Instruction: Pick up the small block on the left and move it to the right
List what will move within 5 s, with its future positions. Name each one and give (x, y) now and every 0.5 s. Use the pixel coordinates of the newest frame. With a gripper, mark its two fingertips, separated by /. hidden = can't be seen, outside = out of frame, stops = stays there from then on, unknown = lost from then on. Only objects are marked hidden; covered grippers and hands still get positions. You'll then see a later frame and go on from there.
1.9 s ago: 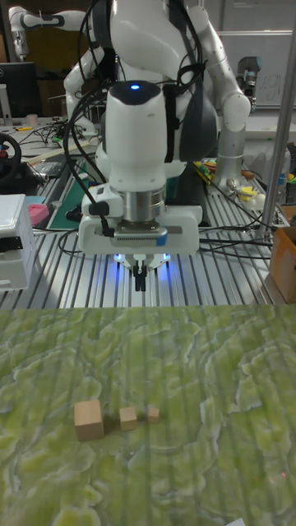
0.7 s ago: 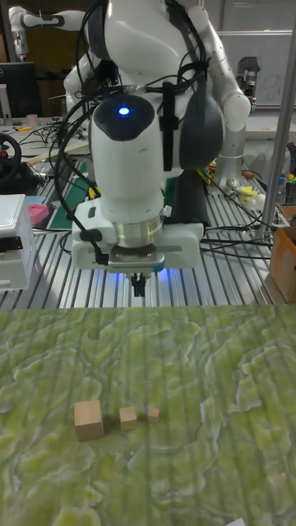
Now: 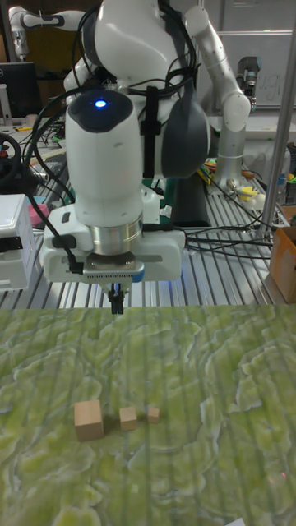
robot gripper: (115, 313)/(121, 313) (112, 314)/(118, 314) (111, 314)/(117, 314) (111, 314)/(117, 315) (108, 314)/(119, 315) (102, 313)/(124, 316) (96, 313)/(130, 317) (90, 312)/(135, 317) (86, 312)/(140, 318) (65, 345)/(121, 348) (45, 379)/(102, 378)

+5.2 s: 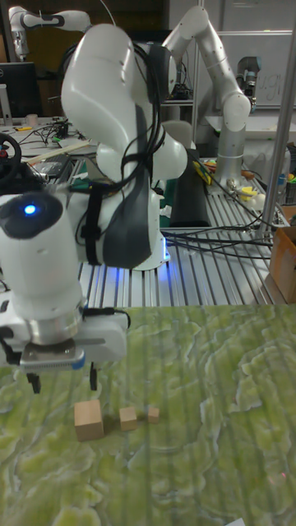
robot gripper: (37, 392)/(94, 390) (45, 405)/(100, 402) (49, 411)/(102, 407) (51, 412)/(104, 408) (54, 413)/(106, 409) (55, 411)/(107, 408) (56, 410)/(107, 407) (57, 409)/(108, 405) (59, 416)/(110, 412) (62, 423)/(112, 420) (64, 427)/(111, 424)

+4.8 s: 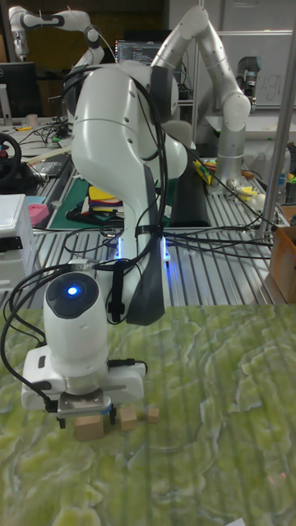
large wooden cube: (89, 420) (89, 420) (89, 420) (89, 417) (94, 402) (98, 386) (106, 374) (126, 376) (147, 379) (155, 380) (155, 379)
robot gripper: (63, 428)/(113, 424) (66, 427)/(109, 424) (70, 427)/(106, 425) (73, 424)/(105, 422) (78, 407)/(110, 406) (83, 390)/(114, 391) (91, 377)/(122, 379) (111, 379)/(142, 383) (131, 380)/(162, 387) (139, 380)/(170, 388) (139, 380)/(169, 388)

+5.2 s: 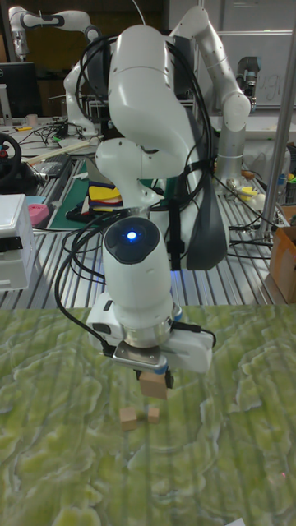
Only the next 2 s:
large wooden cube: (154, 379) (155, 379) (169, 380) (183, 383) (188, 390)
robot gripper: (139, 379)/(169, 387) (139, 380)/(170, 387) (153, 382)/(184, 387) (167, 386)/(199, 390) (172, 392)/(203, 397)

